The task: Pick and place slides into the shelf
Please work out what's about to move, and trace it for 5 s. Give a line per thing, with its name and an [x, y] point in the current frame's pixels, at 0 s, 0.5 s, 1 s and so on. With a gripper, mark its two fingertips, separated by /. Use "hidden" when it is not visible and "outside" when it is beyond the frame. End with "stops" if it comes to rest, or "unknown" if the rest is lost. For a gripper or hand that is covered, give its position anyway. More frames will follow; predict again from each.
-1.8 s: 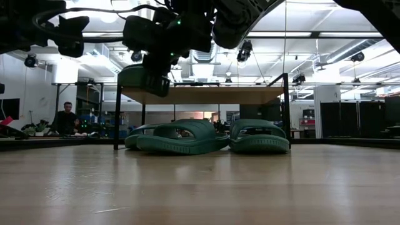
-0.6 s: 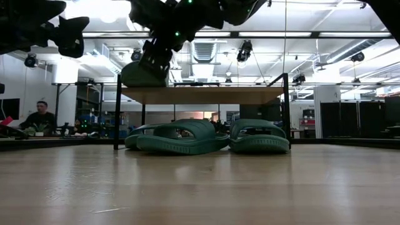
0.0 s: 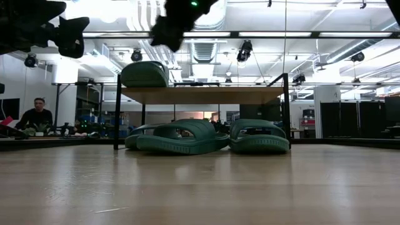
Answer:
robot's right gripper: [156, 44]/[159, 40] [177, 62]/[178, 61] [176, 69]/[176, 69] [169, 75]/[169, 75] [166, 72]/[166, 72] [162, 67]/[162, 67] [167, 69]/[167, 69] [168, 82]/[168, 82] [169, 83]/[169, 83] [170, 84]/[170, 84] [163, 79]/[163, 79]

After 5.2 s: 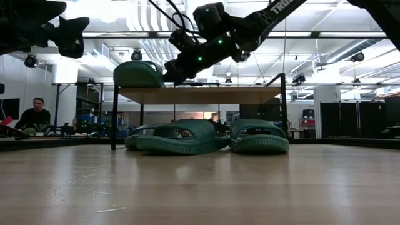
robot's right gripper: [160, 80]/[160, 80] [166, 82]/[166, 82] [177, 62]/[177, 62] [198, 22]/[198, 22] [234, 16]/[234, 16] [244, 8]/[244, 6] [247, 7]/[248, 3] [261, 20]/[258, 18] [276, 65]/[273, 60] [279, 90]/[275, 83] [278, 115]/[275, 105]

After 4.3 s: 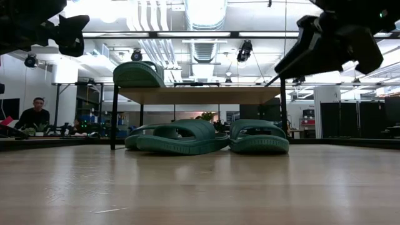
green slide sandal: [183, 138] [183, 138] [183, 138] [183, 138] [183, 138] [183, 138] [183, 138] [183, 138] [183, 138] [178, 138] [173, 139]
robot's right gripper: [279, 77]/[276, 72] [280, 114]/[276, 104] [278, 122]/[275, 112] [276, 127]/[274, 116] [271, 127]/[270, 118] [269, 131]/[268, 122] [267, 131]/[266, 123] [264, 128]/[264, 123] [265, 128]/[265, 127] [265, 125]/[265, 124] [272, 123]/[272, 123]

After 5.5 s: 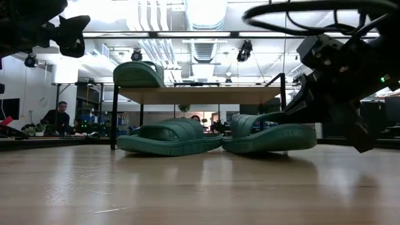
green slide sandal: [269, 134] [269, 125] [271, 114] [274, 101] [282, 90] [286, 79] [283, 64] [281, 49] [277, 42] [273, 34] [267, 26]
robot's left gripper: [87, 23]/[67, 11] [86, 15]/[66, 3] stops
robot's right gripper: [280, 120]/[279, 120] [277, 106]/[277, 105] [278, 95]/[278, 94] [279, 76]/[278, 76] [289, 67]/[289, 67] [290, 58]/[290, 58] [291, 32]/[291, 31] [287, 22]/[287, 22] [286, 17]/[286, 17] [285, 6]/[285, 5] outside

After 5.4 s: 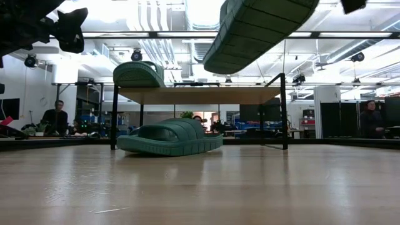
green slide sandal: [259, 19] [245, 24] [244, 23] [233, 26] [217, 25] [196, 25] [176, 6] hidden hidden [206, 4] [214, 16]
robot's right gripper: outside [257, 2]/[257, 2] [253, 9]/[254, 9] [242, 5]/[242, 5] outside outside outside outside outside outside [234, 7]/[234, 7]

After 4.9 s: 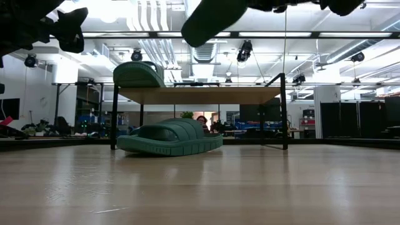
green slide sandal: [215, 13] [212, 29] [204, 41] [195, 52] [189, 62] [188, 67] [187, 66] [186, 66] [186, 68] [185, 70] [184, 71]
robot's right gripper: [234, 2]/[235, 2] [228, 18]/[229, 18] [222, 31]/[222, 31] [209, 35]/[209, 35] [196, 47]/[196, 47] [197, 51]/[197, 51] [196, 50]/[196, 50] [194, 50]/[195, 50] [193, 52]/[193, 51] [193, 58]/[194, 58] [193, 60]/[194, 59]

